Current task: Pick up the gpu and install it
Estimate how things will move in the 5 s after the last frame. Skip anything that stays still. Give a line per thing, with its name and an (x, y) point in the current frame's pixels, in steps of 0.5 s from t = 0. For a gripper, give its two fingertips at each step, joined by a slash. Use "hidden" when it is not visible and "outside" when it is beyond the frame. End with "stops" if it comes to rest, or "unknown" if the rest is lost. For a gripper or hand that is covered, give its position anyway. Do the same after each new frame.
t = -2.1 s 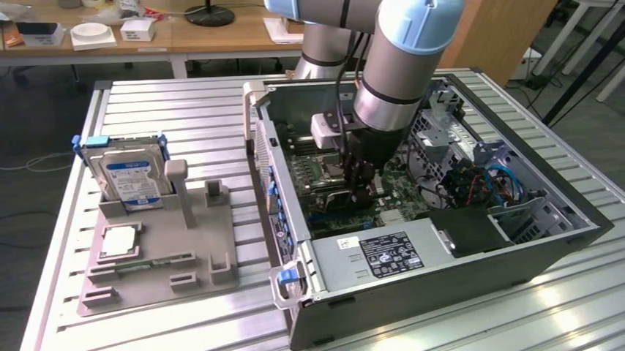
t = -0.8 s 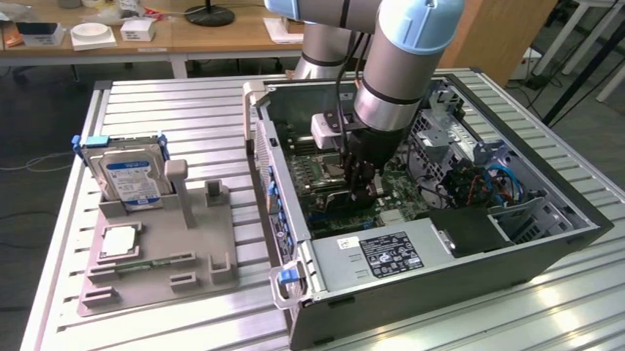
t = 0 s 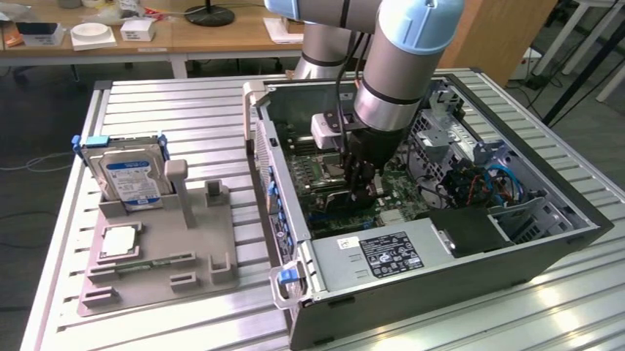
gripper: (347, 195)/(351, 203) (346, 192)/(352, 206) (346, 189)/(354, 205) (348, 181)/(356, 198) (350, 174)/(358, 191) (350, 174)/(358, 190) (352, 178)/(356, 186) (354, 182)/(354, 182) stops

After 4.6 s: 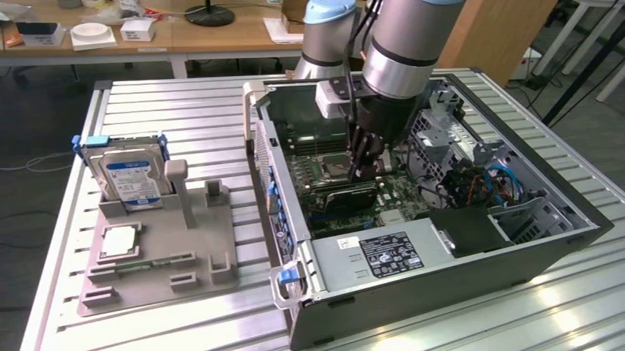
gripper: (354, 180)/(354, 181) (354, 180)/(354, 181) (354, 182)/(354, 182) (352, 185)/(352, 185) (350, 189)/(350, 189) (349, 191)/(349, 191) stops

